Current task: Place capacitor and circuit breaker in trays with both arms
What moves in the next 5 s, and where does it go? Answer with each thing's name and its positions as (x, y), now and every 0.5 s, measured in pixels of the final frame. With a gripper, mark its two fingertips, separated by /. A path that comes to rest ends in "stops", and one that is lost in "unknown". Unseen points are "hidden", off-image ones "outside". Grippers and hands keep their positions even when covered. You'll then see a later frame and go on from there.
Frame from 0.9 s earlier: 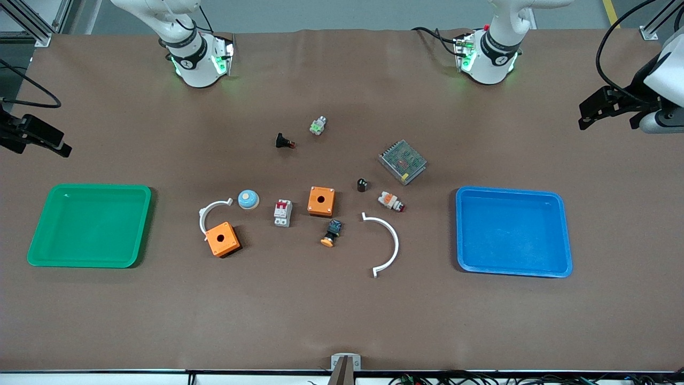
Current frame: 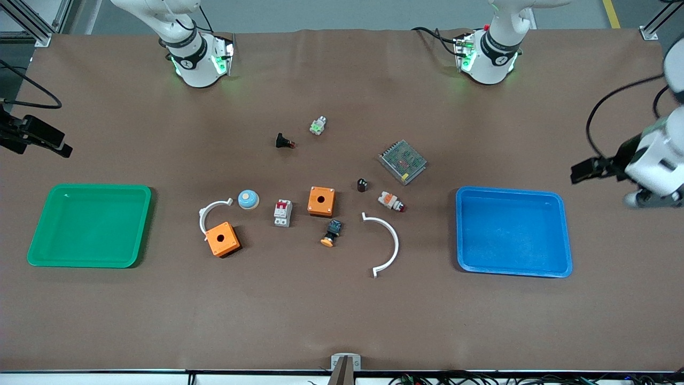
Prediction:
white and red circuit breaker: (282, 213) (282, 213) (282, 213) (282, 213) (282, 213) (282, 213) (282, 213) (282, 212) (259, 202) (156, 185) (85, 183)
small black capacitor: (362, 185) (362, 185) (362, 185) (362, 185) (362, 185) hidden hidden hidden hidden (512, 230) (527, 230)
robot's left gripper: (574, 179)/(616, 176) (538, 227)/(568, 224) (525, 234)/(551, 231) (462, 229)/(486, 223) (386, 211)/(406, 200) (360, 200)/(377, 187) (353, 193)/(367, 180) (355, 189)/(362, 182) (368, 201)/(376, 194) (467, 224)/(476, 217) (544, 228)/(553, 222)
robot's right gripper: (27, 150)/(70, 154) (79, 165)/(120, 164) (202, 177)/(238, 178) (248, 204)/(280, 203) (259, 211)/(288, 211) (267, 212)/(295, 211) (272, 213)/(292, 213) (276, 214)/(288, 213) (253, 202)/(266, 202) (151, 175)/(166, 177) (41, 182)/(56, 184)

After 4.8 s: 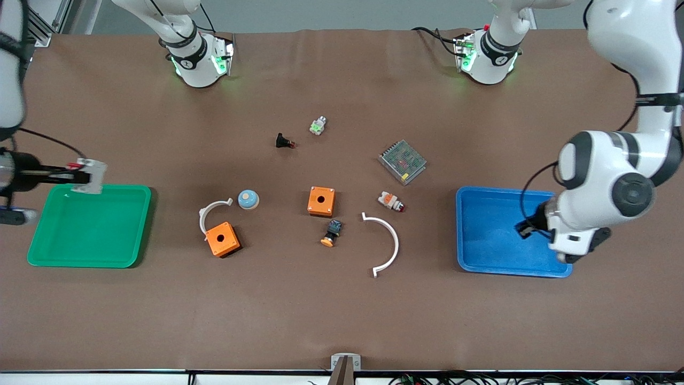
white and red circuit breaker: (90, 175) (78, 197) (68, 217) (75, 226) (83, 228) stops
small black capacitor: (523, 229) (535, 232) (545, 234) stops
robot's left gripper: (519, 228)/(528, 222) (549, 231)/(558, 226) (541, 235)/(550, 229) (546, 244)/(570, 231) (581, 225)/(614, 212) (613, 177)/(655, 168) (596, 142)/(641, 136) (596, 135)/(641, 129) (593, 134)/(638, 128) (581, 128)/(626, 123) (584, 126)/(629, 120)
robot's right gripper: (73, 177)/(88, 178) (36, 201)/(50, 203) (55, 218)/(68, 218) (61, 229)/(74, 228) (70, 231)/(83, 231) (70, 229)/(85, 229) (44, 225)/(75, 226) (75, 193)/(111, 202) (67, 152)/(109, 161) (25, 147)/(71, 149) (8, 147)/(57, 148)

